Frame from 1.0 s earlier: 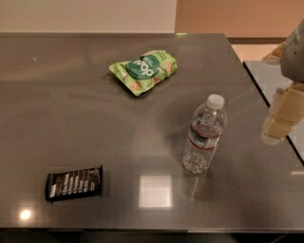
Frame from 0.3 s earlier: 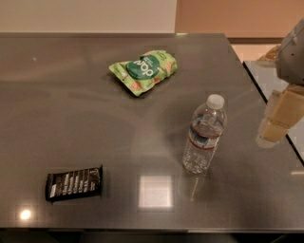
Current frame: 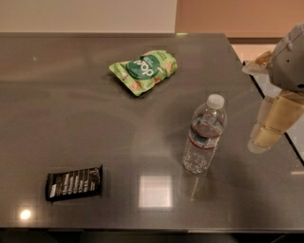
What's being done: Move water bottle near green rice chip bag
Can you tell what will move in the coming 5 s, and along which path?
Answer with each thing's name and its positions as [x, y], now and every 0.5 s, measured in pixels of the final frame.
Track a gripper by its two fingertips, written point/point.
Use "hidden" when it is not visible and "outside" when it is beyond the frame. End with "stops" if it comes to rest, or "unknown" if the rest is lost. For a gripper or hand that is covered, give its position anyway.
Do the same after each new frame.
clear plastic water bottle: [205, 135] [205, 135] [205, 135] [205, 135] [205, 135] [204, 129] [203, 122] [202, 111] [201, 89] [191, 69] [179, 60]
robot gripper: [255, 149]/[244, 69] [238, 154]/[228, 75] [230, 157]/[220, 79] [224, 160]/[215, 83] [219, 165]/[210, 88] [211, 149]/[208, 89] [203, 134]/[206, 89] [197, 116]/[204, 82] [195, 93]/[203, 62] [184, 70]/[192, 45] [171, 61]/[180, 39]

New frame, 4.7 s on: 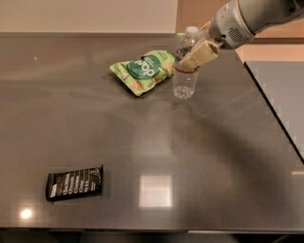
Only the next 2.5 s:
clear plastic water bottle: [187, 64] [175, 59] [171, 58] stops
robot gripper: [180, 65]/[188, 41] [167, 60]/[175, 38] [163, 58]/[171, 38] [163, 59]/[170, 39] [162, 59]/[169, 40] [161, 66]/[169, 40]

